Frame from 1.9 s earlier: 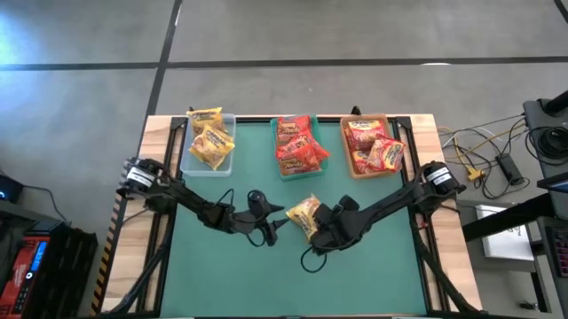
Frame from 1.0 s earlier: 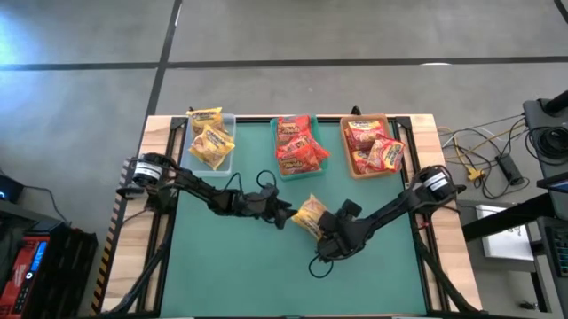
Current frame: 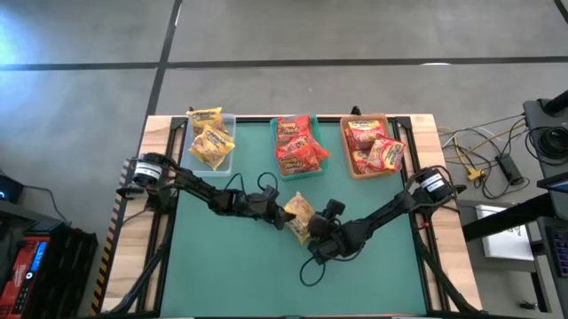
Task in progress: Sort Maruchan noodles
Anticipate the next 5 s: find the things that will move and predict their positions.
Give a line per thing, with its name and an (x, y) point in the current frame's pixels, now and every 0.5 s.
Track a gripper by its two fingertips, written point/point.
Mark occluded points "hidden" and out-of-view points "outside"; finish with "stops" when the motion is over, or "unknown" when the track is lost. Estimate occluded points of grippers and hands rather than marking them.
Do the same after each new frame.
yellow Maruchan noodle packet: (301, 217) (303, 212) (290, 195) (257, 161) (233, 156) (212, 156) (199, 155) stops
robot's left gripper: (291, 212)/(295, 216) (293, 214)/(295, 217) (294, 194)/(296, 197) (254, 160)/(257, 163) (202, 138)/(207, 140) (198, 140)/(207, 143) (185, 130)/(196, 132) (218, 153)/(224, 159) (218, 148)/(223, 156) (213, 156)/(217, 162) (222, 157)/(225, 164)
robot's right gripper: (311, 222)/(315, 214) (321, 239)/(323, 229) (335, 259)/(337, 249) (330, 248)/(332, 238) (324, 238)/(326, 229) (321, 223)/(323, 214) (317, 197)/(319, 188) (330, 177)/(332, 168) (342, 170)/(345, 163) (345, 176)/(348, 169) (347, 170)/(351, 164)

